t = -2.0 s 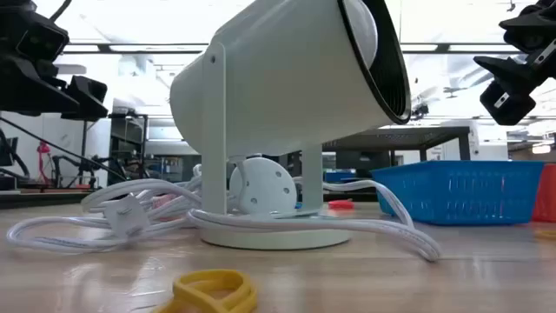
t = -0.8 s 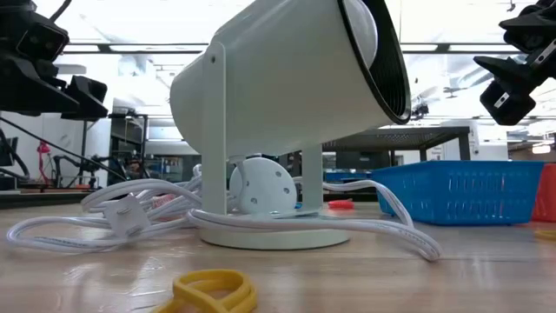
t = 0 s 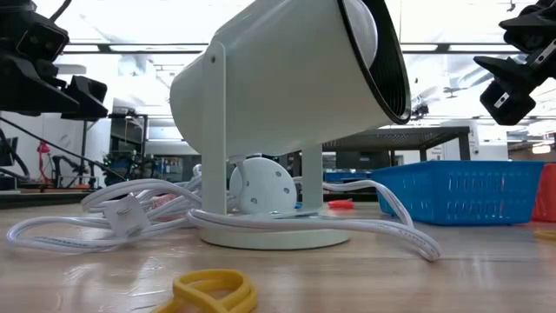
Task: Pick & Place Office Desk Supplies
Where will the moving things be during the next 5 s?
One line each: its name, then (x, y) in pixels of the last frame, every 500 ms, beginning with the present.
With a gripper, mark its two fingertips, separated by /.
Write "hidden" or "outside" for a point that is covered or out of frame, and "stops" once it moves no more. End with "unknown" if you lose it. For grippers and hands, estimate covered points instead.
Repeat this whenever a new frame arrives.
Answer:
robot's left gripper: (106, 114)/(77, 110) (106, 114)/(77, 110) (106, 114)/(77, 110) (106, 114)/(77, 110) (106, 114)/(77, 110) (106, 114)/(77, 110) (106, 114)/(76, 110) (97, 112)/(63, 107) (112, 33)/(81, 22) (126, 56)/(104, 41) (148, 71)/(132, 56)
robot's right gripper: (502, 29)/(478, 59) (502, 29)/(478, 59) (502, 29)/(478, 60) (501, 29)/(478, 59) (471, 42)/(457, 68) (466, 46)/(454, 72) stops

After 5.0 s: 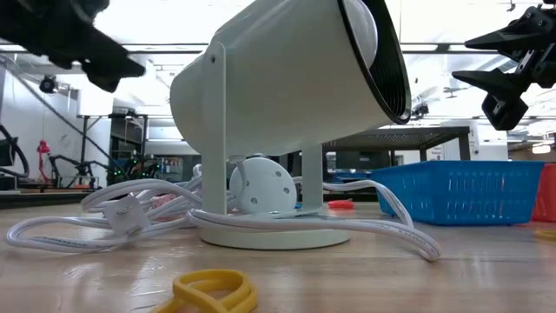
robot's left gripper: (148, 71)/(132, 56) (163, 69)/(151, 56) (78, 78)/(53, 58) (19, 162)/outside (1, 177)/outside (12, 217)/outside (19, 217)/outside (16, 232)/outside outside outside outside

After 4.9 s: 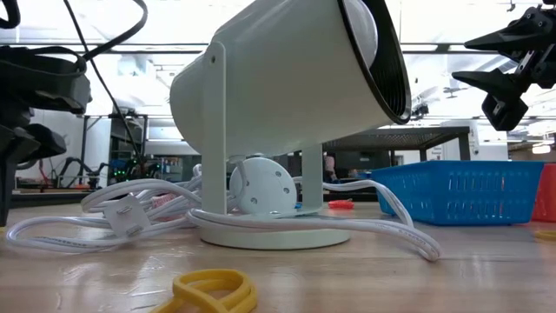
tan rubber band: (2, 230) (14, 197) (65, 158) (116, 119) (160, 74) (196, 52) (226, 45) hidden hidden hidden (397, 66)
robot's left gripper: outside (33, 183)/(33, 183) (91, 118)/(91, 118) (127, 42)/(127, 42) outside outside outside outside (336, 1)/(336, 1) (366, 7)/(366, 6) (381, 3)/(381, 3)

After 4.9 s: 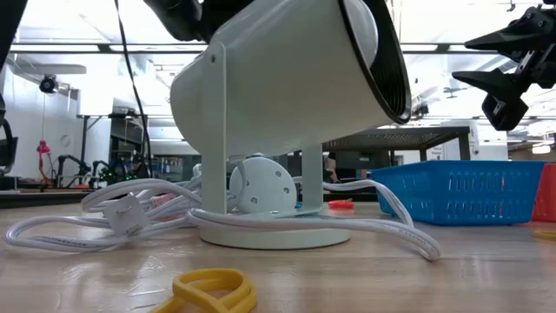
tan rubber band: (393, 59) (414, 96) (428, 110) (421, 130) (407, 153) (401, 162) (396, 166) hidden hidden hidden hidden
robot's left gripper: (380, 2)/(380, 1) (396, 23)/(397, 23) (423, 47)/(423, 47) (420, 82)/(420, 82) (400, 129)/(400, 129) (403, 124)/(403, 124) (389, 145)/(389, 145) (387, 147)/(387, 147) (391, 140)/(393, 138) (361, 74)/(362, 70) (283, 64)/(284, 59)

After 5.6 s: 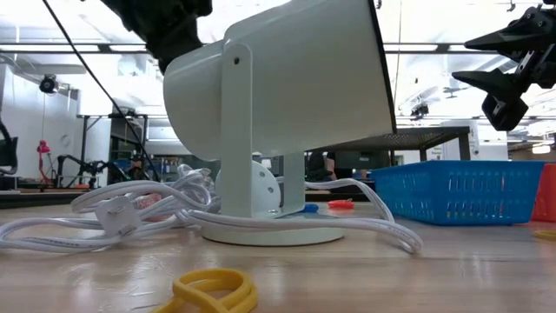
robot's left gripper: (218, 85)/(219, 79) (179, 101)/(181, 94) (34, 120)/(38, 110) outside outside outside outside outside outside outside outside

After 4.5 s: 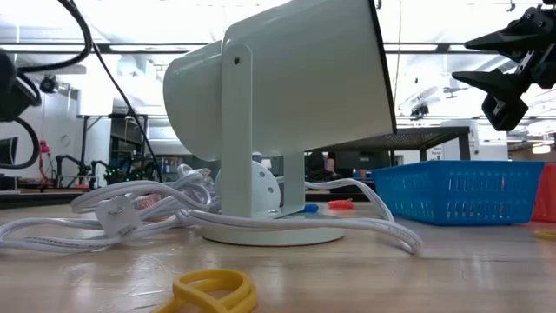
tan rubber band: hidden hidden hidden (140, 92) (168, 78) (216, 55) (243, 46) (256, 48) hidden hidden (408, 75)
robot's left gripper: outside outside (80, 105)/(80, 105) (147, 36)/(147, 36) (183, 17)/(183, 17) outside outside outside outside outside outside

